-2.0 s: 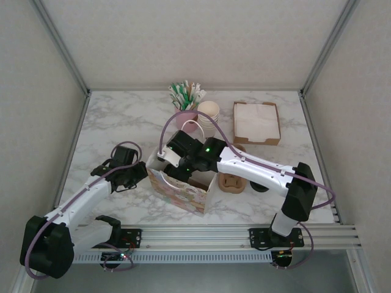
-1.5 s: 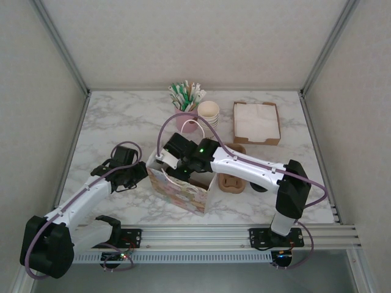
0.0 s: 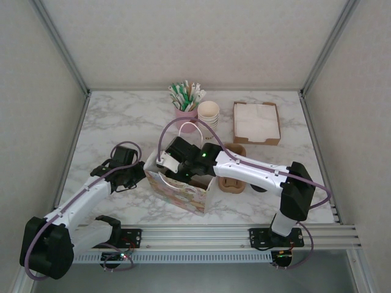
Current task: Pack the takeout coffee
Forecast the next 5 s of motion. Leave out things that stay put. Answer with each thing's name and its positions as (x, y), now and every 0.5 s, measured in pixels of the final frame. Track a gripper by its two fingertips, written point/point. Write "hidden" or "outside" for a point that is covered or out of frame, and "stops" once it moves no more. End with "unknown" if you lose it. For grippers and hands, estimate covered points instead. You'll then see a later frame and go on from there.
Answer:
robot's left gripper: (137, 178)/(146, 171) (137, 178)/(146, 171) (136, 178)/(146, 172) (136, 177)/(146, 171) (136, 177)/(146, 171) (136, 177)/(146, 171) (136, 177)/(146, 170) (136, 176)/(146, 169) (136, 174)/(146, 167) (131, 165)/(143, 158) (123, 154)/(136, 147)
robot's right gripper: (172, 185)/(178, 171) (172, 185)/(178, 171) (172, 186)/(180, 170) (174, 185)/(184, 169) (173, 180)/(184, 163) (173, 176)/(185, 160) (174, 172)/(186, 158) (175, 170)/(187, 156) (176, 168)/(187, 154) (176, 159)/(189, 143) (185, 123)/(202, 109)

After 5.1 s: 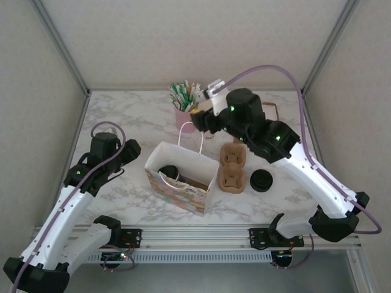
green wrapped straw: (184, 101) (184, 101) (184, 101) (184, 101) (184, 101) (184, 100) (184, 100) (185, 91) (186, 80) (208, 113) (211, 148)
robot's left gripper: (122, 152)/(135, 145) (124, 144)/(136, 139) (131, 146)/(142, 142) (133, 147)/(144, 143) (133, 147)/(145, 143) (133, 147)/(145, 144) (134, 148)/(146, 144) (133, 147)/(144, 143) (129, 147)/(141, 143) (127, 149)/(139, 144) (126, 150)/(138, 144)
robot's right gripper: (194, 111)/(211, 101) (208, 88)/(213, 87) (185, 87)/(189, 84) (182, 97)/(187, 94) (183, 97)/(188, 95) (182, 94)/(187, 92) (184, 93)/(184, 92) (184, 80)/(184, 80) (191, 60)/(191, 60) (229, 97)/(229, 96) (227, 136)/(227, 136)

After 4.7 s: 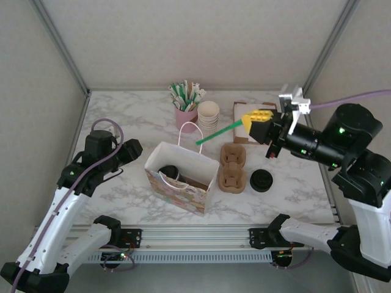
green wrapped straw: (222, 131) (204, 159) (206, 173) (207, 179) stops
white paper napkin: (257, 122) (257, 122) (257, 122) (257, 122) (257, 122) (256, 122) (257, 119) (246, 98) (194, 114) (168, 150) (182, 153)
robot's left gripper: (127, 150)/(138, 145) (125, 150)/(137, 144) (124, 152)/(136, 146) (125, 152)/(137, 147) (123, 153)/(136, 148) (125, 154)/(138, 149) (125, 154)/(138, 149) (124, 153)/(138, 148) (119, 146)/(136, 139) (128, 147)/(144, 142) (138, 150)/(153, 147)
robot's right gripper: (242, 117)/(242, 117) (212, 140)/(213, 139) (213, 132)/(222, 126) (247, 104)/(259, 105) (251, 114)/(264, 117) (253, 121)/(262, 123) (260, 123)/(260, 123) (267, 95)/(267, 95) (207, 111)/(207, 111) (179, 147)/(179, 147) (193, 151)/(193, 150)

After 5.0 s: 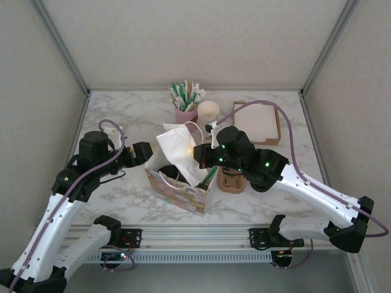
white paper napkin: (182, 153) (182, 161) (182, 168) (183, 171) stops
robot's left gripper: (138, 150)/(153, 147) (139, 151)/(153, 148) (134, 150)/(149, 147) (127, 151)/(144, 147) (118, 141)/(137, 137) (96, 136)/(120, 127) (84, 138)/(107, 124) (77, 154)/(96, 137) (88, 156)/(109, 145) (100, 144)/(122, 138) (109, 146)/(130, 141)
robot's right gripper: (194, 151)/(194, 151) (195, 155)/(196, 155) (191, 165)/(192, 165) (187, 166)/(193, 160) (193, 150)/(207, 137) (221, 137)/(248, 121) (268, 123)/(296, 125) (273, 138)/(295, 144) (266, 145)/(287, 150) (260, 141)/(280, 144) (255, 141)/(275, 142)

